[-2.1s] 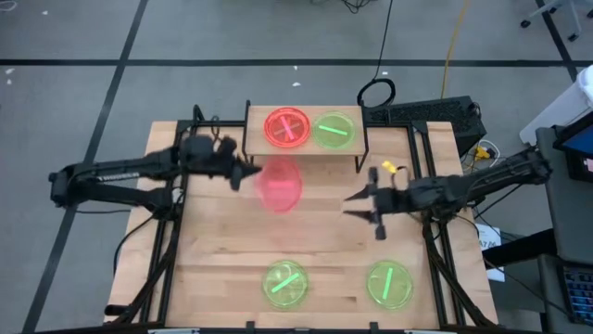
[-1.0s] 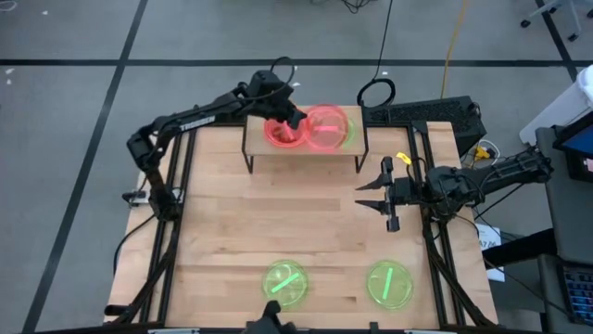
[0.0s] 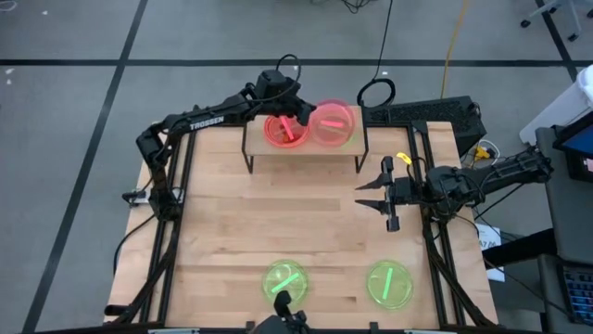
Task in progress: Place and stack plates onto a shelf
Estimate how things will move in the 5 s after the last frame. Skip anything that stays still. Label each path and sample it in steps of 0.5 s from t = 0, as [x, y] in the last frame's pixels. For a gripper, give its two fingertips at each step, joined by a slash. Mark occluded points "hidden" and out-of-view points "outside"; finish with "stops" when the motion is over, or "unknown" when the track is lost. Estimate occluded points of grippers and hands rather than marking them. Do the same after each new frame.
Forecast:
robot's left gripper: [314, 107]/[315, 107] [314, 102]/[315, 103] [314, 102]/[316, 103] [314, 103]/[316, 103] [312, 100]/[316, 103] [307, 96]/[310, 101] [262, 127]/[264, 134] [258, 164]/[259, 171] [259, 183]/[259, 189] stops
robot's right gripper: [357, 201]/[356, 191] [357, 201]/[356, 191] [357, 201]/[356, 190] [357, 201]/[356, 190] [357, 201]/[356, 191] [357, 201]/[356, 191] [356, 202]/[356, 192] [353, 211]/[353, 203] [376, 248]/[376, 241] [387, 264]/[388, 258] [387, 267]/[388, 263]

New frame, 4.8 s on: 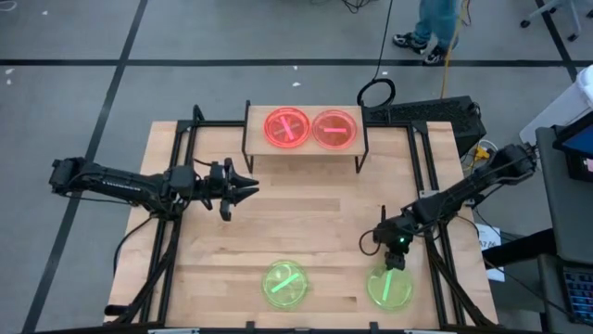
translucent green plate: [389, 286] [377, 283] [356, 272] [327, 206] [343, 135] [333, 114] [336, 118] [335, 127] [335, 132] stops
robot's left gripper: [259, 182]/[259, 189] [259, 183]/[259, 189] [259, 183]/[259, 189] [259, 182]/[259, 189] [259, 180]/[259, 187] [258, 176]/[259, 183] [258, 176]/[259, 183] [258, 176]/[259, 183] [259, 178]/[259, 184] [271, 202]/[271, 208] [269, 238]/[269, 243]
robot's right gripper: [388, 267]/[389, 262] [386, 265]/[386, 265] [361, 254]/[361, 254] [344, 195]/[344, 195] [361, 133]/[361, 133] [347, 115]/[347, 115] [356, 115]/[356, 115] [354, 114]/[356, 114] [358, 120]/[361, 116] [375, 127]/[376, 120] [383, 132]/[383, 124]

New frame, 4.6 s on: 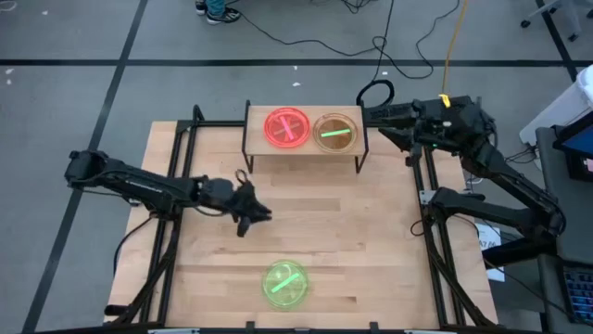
translucent green plate: [284, 283] [284, 283] [284, 283] [284, 283] [290, 267] [295, 250] [307, 197] [320, 135] [335, 127] stops
robot's left gripper: [272, 211]/[272, 217] [269, 244]/[269, 249] [275, 259]/[276, 268] [273, 259]/[275, 268] [275, 262]/[275, 264] [281, 241]/[281, 241] [286, 167]/[286, 167] [298, 121]/[298, 121] [314, 113]/[314, 113] stops

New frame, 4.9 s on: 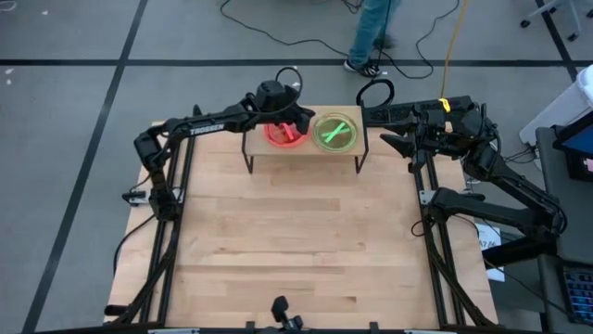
robot's left gripper: [313, 112]/[315, 114] [298, 102]/[300, 105] [256, 123]/[257, 127] [233, 152]/[233, 153] [222, 169]/[222, 170] [231, 184]/[231, 184] [234, 190]/[234, 191] stops
robot's right gripper: [381, 135]/[381, 126] [393, 135]/[393, 126] [404, 137]/[404, 135] [405, 151]/[405, 151] [398, 162]/[398, 162] [382, 165]/[382, 165] [378, 168]/[378, 168] stops

